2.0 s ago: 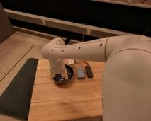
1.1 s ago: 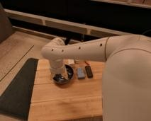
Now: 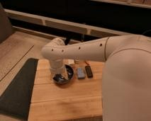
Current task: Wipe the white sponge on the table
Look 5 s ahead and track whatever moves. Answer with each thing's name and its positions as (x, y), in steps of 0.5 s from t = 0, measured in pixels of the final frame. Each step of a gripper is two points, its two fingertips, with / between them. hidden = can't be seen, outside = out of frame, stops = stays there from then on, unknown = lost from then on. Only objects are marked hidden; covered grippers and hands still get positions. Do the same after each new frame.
robot's right gripper: (53, 80)/(67, 78) (54, 70)/(69, 68) (62, 61)/(76, 62) (71, 60)/(85, 61) (76, 58)/(89, 60) (76, 59)/(89, 61) (77, 65)/(88, 65) (76, 67)/(87, 68) (76, 69)/(87, 69) (76, 69)/(87, 70) (76, 70)/(87, 70)

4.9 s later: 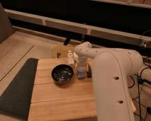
blue-grey sponge: (81, 73) (81, 73) (82, 74) (82, 74) (83, 76) (83, 77) hidden hidden hidden hidden hidden
robot's right gripper: (76, 70)/(87, 70) (76, 70)/(87, 71) (79, 71)/(83, 71) (80, 71)/(81, 71) (79, 73)/(80, 73) (84, 75)/(85, 75) (83, 71)/(84, 71) (78, 69)/(79, 69) (73, 70)/(74, 69) (77, 76)/(78, 76) (83, 77)/(84, 77)

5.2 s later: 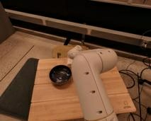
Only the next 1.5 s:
robot's right gripper: (84, 75)/(85, 75) (80, 69)/(81, 69) (73, 69)/(74, 69) (70, 72)/(79, 70)

